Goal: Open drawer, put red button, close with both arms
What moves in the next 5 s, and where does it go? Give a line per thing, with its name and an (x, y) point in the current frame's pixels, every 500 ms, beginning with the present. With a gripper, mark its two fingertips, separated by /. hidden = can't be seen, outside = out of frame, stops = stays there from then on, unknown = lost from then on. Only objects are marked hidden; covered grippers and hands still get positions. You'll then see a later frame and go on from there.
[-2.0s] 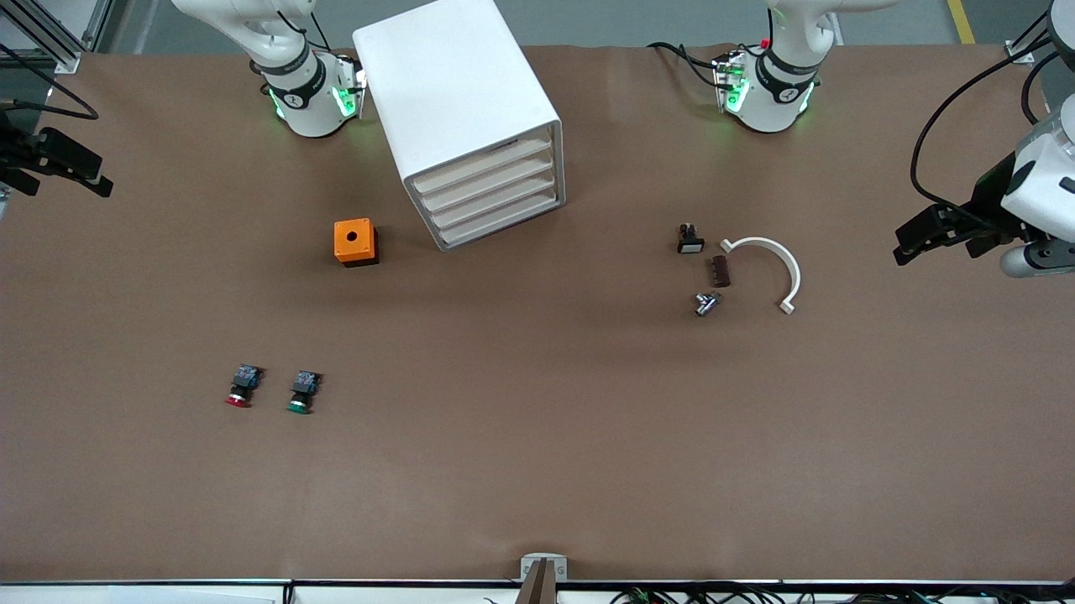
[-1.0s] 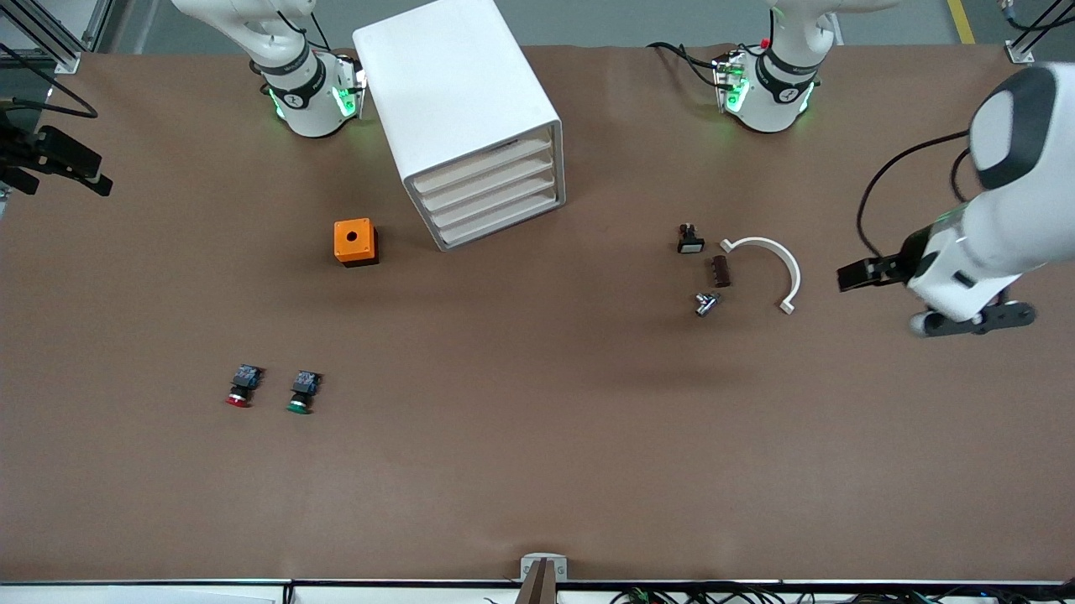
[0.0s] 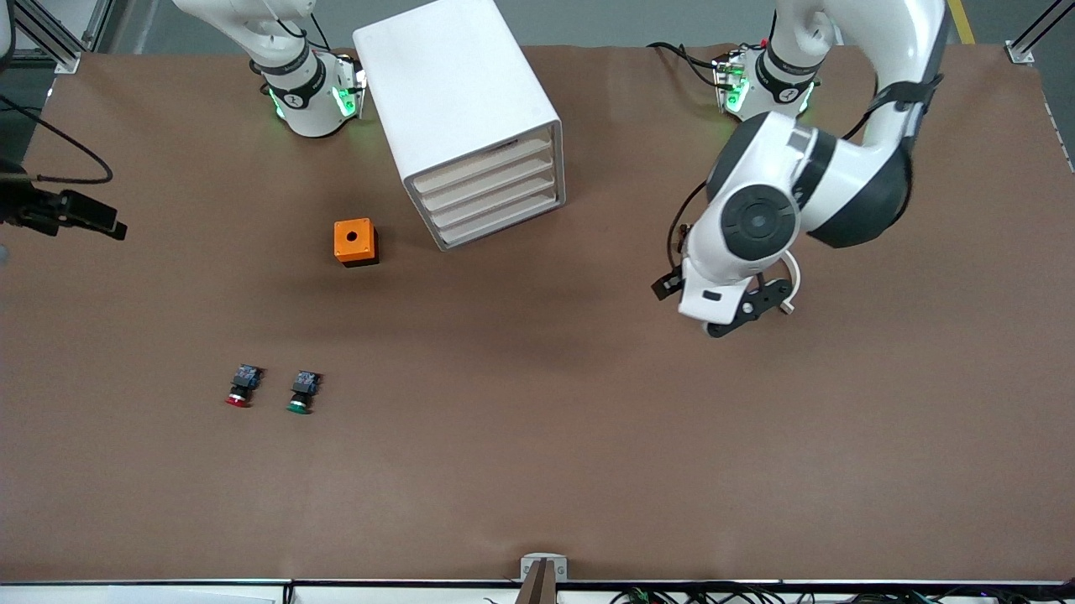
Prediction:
red push button: (244, 386) (244, 386) (244, 386) (244, 386) (244, 386) (244, 386) (244, 386) (243, 386) (242, 384) (246, 373) (285, 338)
white cabinet drawer: (459, 107) (459, 107) (459, 107) (459, 107) (459, 107) (459, 107) (459, 107) (459, 107) (460, 110) (472, 140) (487, 176)
robot's left gripper: (671, 286)/(718, 258) (609, 283)/(644, 244) (561, 275)/(578, 227) (535, 251)/(543, 207) (530, 224)/(532, 190) (526, 198)/(527, 177) (522, 185)/(522, 168) (516, 164)/(515, 156) (517, 160)/(516, 157) (530, 184)/(530, 182) (545, 210)/(544, 207)
robot's right gripper: (60, 230)/(123, 234) (83, 287)/(137, 294) (126, 323)/(177, 330) (178, 345)/(223, 352) (203, 358)/(245, 368) (220, 368)/(259, 381) (224, 374)/(262, 386) (233, 377)/(258, 385) (238, 377)/(255, 383) (242, 364)/(259, 371) (290, 329)/(307, 340)

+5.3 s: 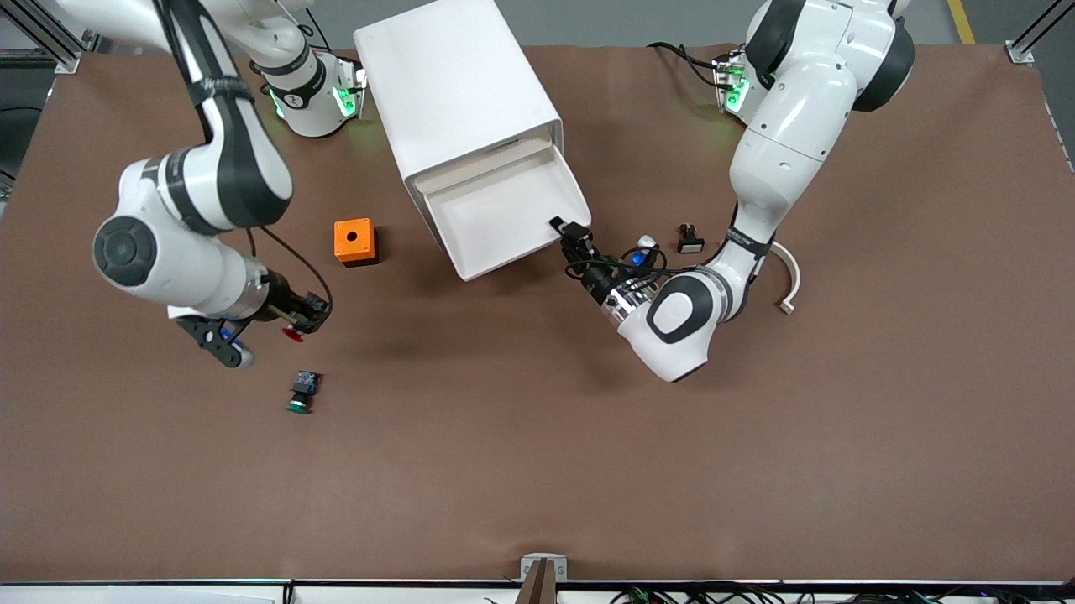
red push button: (304, 320) (381, 274) (457, 227) (482, 221) (504, 216) (515, 218) (523, 223) (529, 227) stops
robot's left gripper: (552, 221)/(551, 218) (557, 231)/(558, 220) (560, 253)/(572, 221) (567, 278)/(590, 238) (591, 308)/(620, 268) (604, 347)/(634, 310) (607, 353)/(642, 319) (588, 348)/(627, 319) (578, 351)/(618, 325) (572, 347)/(612, 322) (569, 343)/(609, 318)
robot's right gripper: (306, 305)/(322, 318) (409, 239)/(424, 255) (463, 214)/(476, 231) (486, 207)/(497, 224) (510, 203)/(519, 220) (522, 206)/(530, 223) (528, 210)/(536, 228) (534, 212)/(542, 231) (532, 202)/(548, 242) (512, 203)/(537, 242) (460, 210)/(493, 250)

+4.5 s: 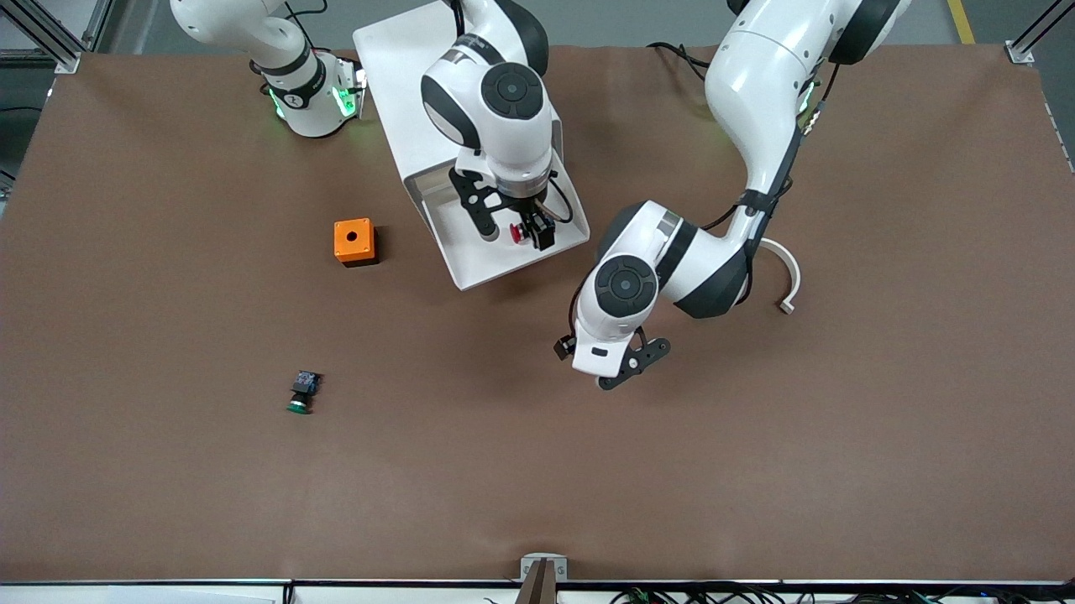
red push button: (531, 232) (532, 229) (532, 227) hidden hidden (510, 180) hidden hidden hidden hidden hidden
white cabinet drawer: (495, 203) (495, 203) (495, 203) (492, 196) (484, 175) (470, 139) (462, 117) (459, 107) stops
robot's left gripper: (572, 348)/(612, 322) (570, 344)/(610, 319) (547, 324)/(589, 302) (510, 290)/(554, 272) (492, 263)/(534, 244) (481, 237)/(521, 216) (475, 220)/(513, 198) (473, 211)/(510, 189) (473, 211)/(511, 189) (525, 252)/(568, 228) (657, 254)/(711, 234)
robot's right gripper: (515, 202)/(539, 242) (465, 210)/(497, 249) (374, 219)/(418, 255) (252, 237)/(305, 263) (167, 240)/(226, 256) (110, 246)/(171, 253) (79, 243)/(142, 247) (82, 241)/(145, 245) (62, 240)/(127, 243) (65, 223)/(131, 226) (70, 215)/(135, 218)

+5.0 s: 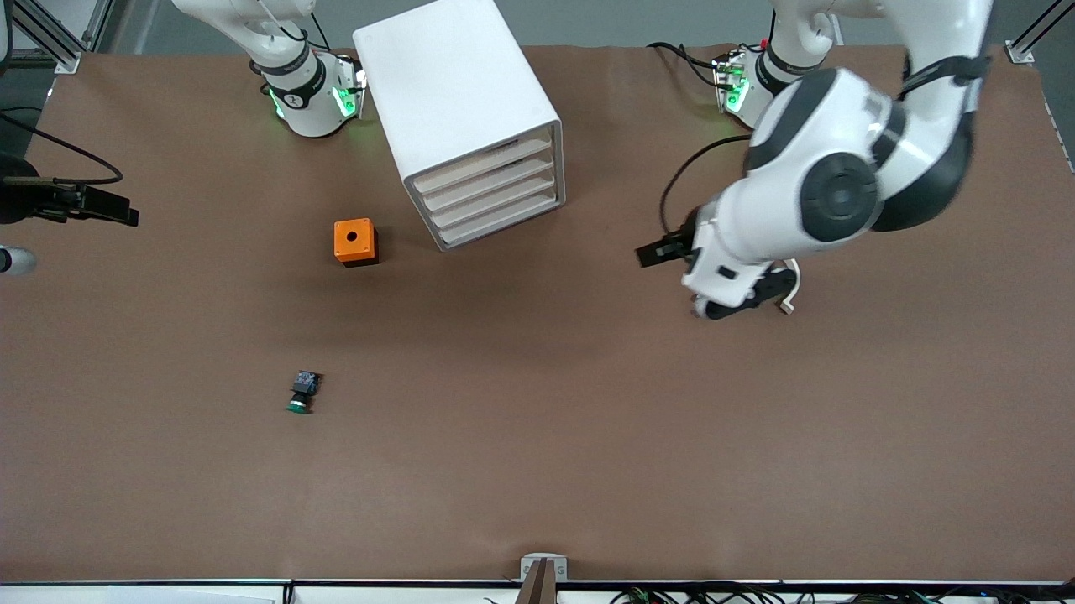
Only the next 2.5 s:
robot's left gripper: (647, 254)/(700, 234) (784, 254)/(842, 241) (843, 245)/(904, 239) (865, 247)/(924, 241) (897, 241)/(963, 237) (920, 213)/(991, 210)
robot's right gripper: (69, 215)/(135, 218) (59, 205)/(126, 208) (39, 188)/(111, 189) (46, 199)/(117, 200) (60, 189)/(128, 190) (60, 188)/(128, 189)

